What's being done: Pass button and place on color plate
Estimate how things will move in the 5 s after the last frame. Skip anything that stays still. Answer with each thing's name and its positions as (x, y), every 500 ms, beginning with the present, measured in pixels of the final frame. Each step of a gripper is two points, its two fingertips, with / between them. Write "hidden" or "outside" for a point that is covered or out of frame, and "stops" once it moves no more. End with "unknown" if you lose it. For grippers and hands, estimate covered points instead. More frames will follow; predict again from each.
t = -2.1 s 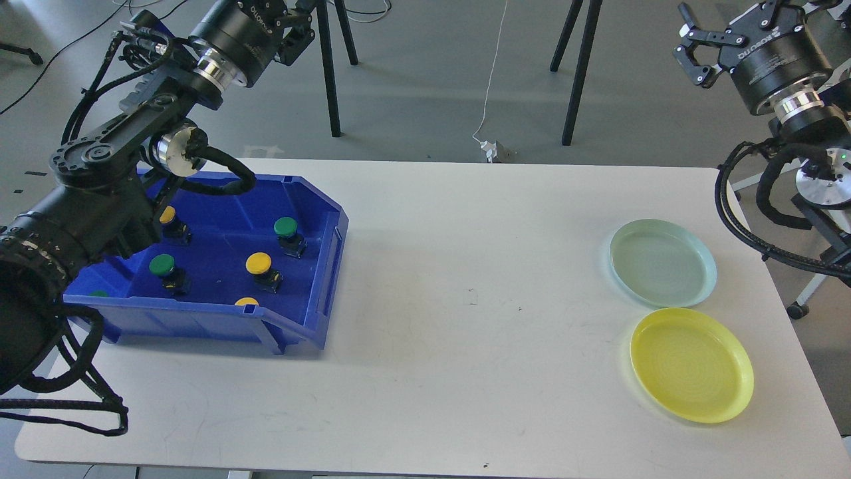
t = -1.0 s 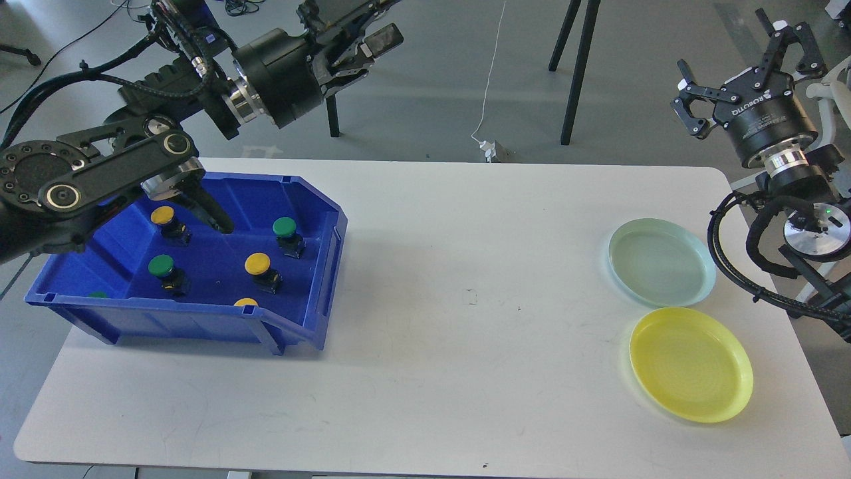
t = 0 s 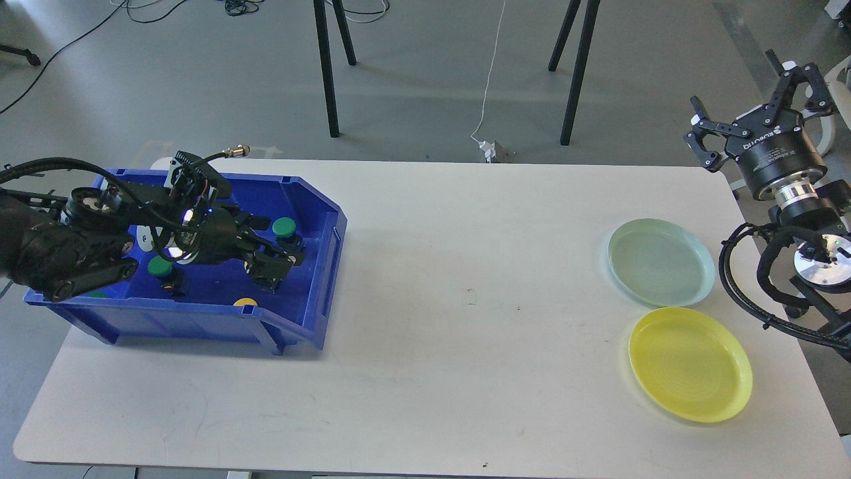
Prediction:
yellow push button: (263, 271) (263, 271) (265, 269) (264, 244) (297, 166) (435, 120) (448, 113) (453, 120) (459, 125) (485, 126) (634, 187)
robot's left gripper: (292, 256)/(259, 226) (285, 275)/(252, 246) (274, 274)/(260, 262) (250, 240)/(249, 238) (284, 157)/(283, 156) (427, 101)/(426, 103) (433, 99)/(433, 102) (448, 110)/(447, 113) (445, 110)/(444, 114) (431, 89)/(428, 136) (289, 56)/(293, 104)
robot's right gripper: (768, 54)/(698, 96) (766, 68)/(698, 108) (765, 78)/(698, 118) (768, 84)/(701, 122) (774, 82)/(706, 122) (572, 92)/(544, 149) (511, 103)/(473, 166) (496, 98)/(456, 160) (465, 120)/(465, 120) (471, 120)/(471, 120) (683, 194)/(683, 194)

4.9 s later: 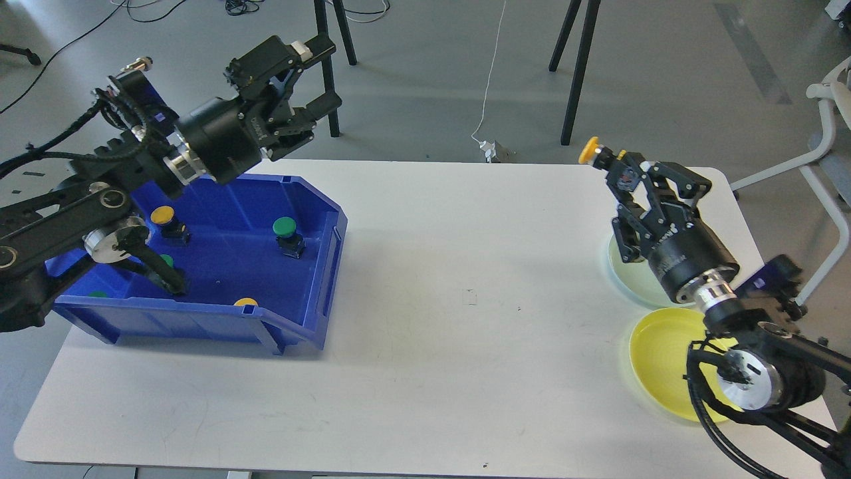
yellow push button: (612, 162) (756, 323) (724, 339) (687, 341) (675, 334) (675, 334) (675, 334) (675, 334) (675, 334) (675, 334) hidden
green push button: (168, 274) (168, 274) (168, 274) (168, 274) (167, 275) (169, 275) (218, 208) (267, 142) (387, 112) (398, 131) (400, 133)
robot's left gripper: (320, 55)/(326, 105) (243, 190)/(206, 183) (194, 251)/(151, 239) (185, 262)/(141, 251) (183, 262)/(139, 255) (170, 277)/(150, 273) (154, 260)/(154, 260) (235, 128)/(235, 128) (382, 107)/(382, 108) (382, 118)/(382, 119) (384, 121)/(384, 122)
robot's right gripper: (634, 172)/(633, 172) (770, 323)/(770, 325) (744, 336)/(758, 383) (750, 204)/(750, 252) (802, 11)/(730, 81) (794, 26)/(724, 93) (793, 36)/(724, 102) (749, 66)/(692, 129) (596, 111)/(539, 169) (492, 108)/(451, 168) (427, 102)/(409, 134)

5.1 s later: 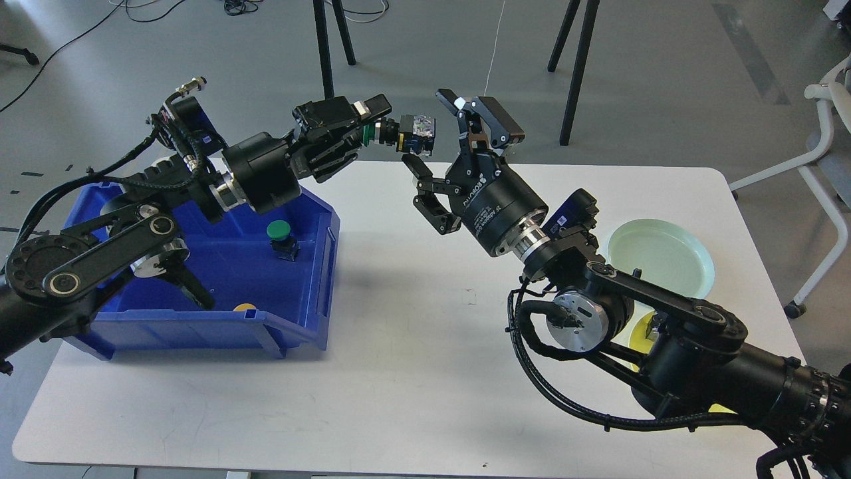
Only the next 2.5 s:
green push button: (400, 133) (394, 140) (429, 134) (695, 172) (685, 251) hidden
robot's left gripper: (384, 121)/(384, 122) (383, 119)/(382, 125) (385, 100)/(383, 139) (353, 95)/(351, 134) (326, 100)/(324, 139) (299, 60)/(308, 107)
robot's right gripper: (419, 111)/(409, 131) (400, 142)/(400, 142) (432, 127)/(432, 127) (702, 168)/(702, 168) (704, 239)/(683, 270) (698, 175)/(660, 222)

